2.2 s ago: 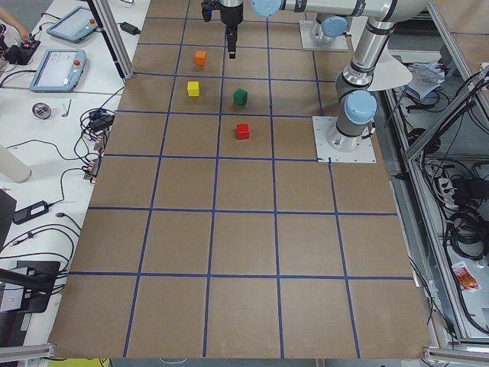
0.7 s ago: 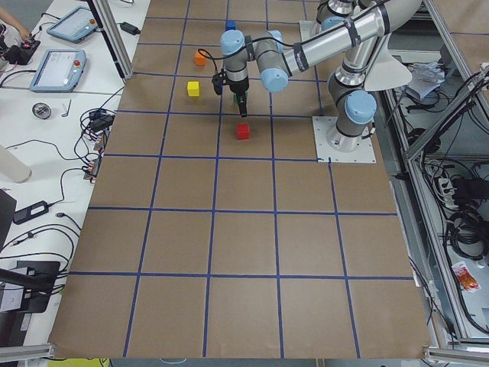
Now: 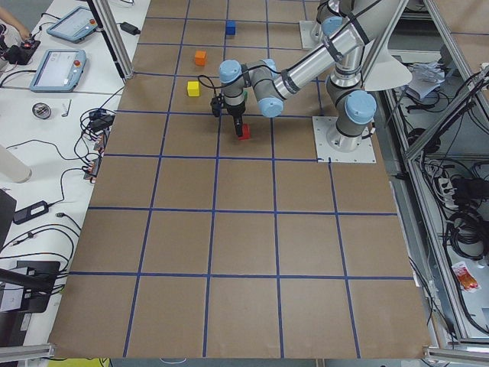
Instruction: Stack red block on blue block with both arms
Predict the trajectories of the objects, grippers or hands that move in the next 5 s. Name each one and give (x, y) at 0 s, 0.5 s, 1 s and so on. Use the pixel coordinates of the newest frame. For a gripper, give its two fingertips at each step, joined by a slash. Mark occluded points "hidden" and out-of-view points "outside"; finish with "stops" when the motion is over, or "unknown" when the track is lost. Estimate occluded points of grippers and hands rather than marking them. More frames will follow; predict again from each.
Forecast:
red block: (242, 131) (244, 134) (237, 124) (230, 112) (220, 83) (219, 71) (221, 72) stops
robot's left gripper: (241, 136)/(239, 121) (241, 144)/(240, 132) (240, 141)/(239, 132) (227, 122)/(228, 113) (214, 89)/(215, 81) (216, 78)/(217, 70) (220, 79)/(221, 72) (215, 78)/(218, 66) (212, 68)/(215, 56) (225, 66)/(229, 51) (233, 61)/(236, 46)
robot's right gripper: outside outside outside outside outside outside outside outside outside (243, 6)/outside (235, 17)/(235, 7)

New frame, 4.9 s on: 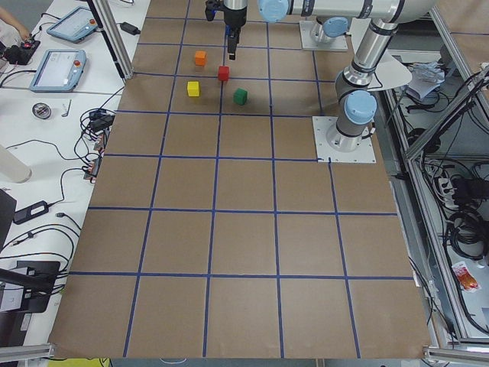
red block: (223, 73) (223, 73) (223, 73) (223, 73) (223, 73) (223, 73) (223, 73) (223, 59) (224, 41) hidden hidden
robot's left gripper: (232, 61)/(236, 46) (234, 65)/(237, 50) (236, 66)/(239, 52) stops
robot's right gripper: (236, 15)/(236, 5) (233, 28)/(232, 18) (230, 46)/(230, 35) (222, 60)/(224, 49) (222, 71)/(226, 60) (223, 77)/(227, 67) (225, 80)/(227, 72) (225, 73)/(228, 67) (225, 46)/(228, 40) (230, 26)/(231, 20) (234, 16)/(234, 11)

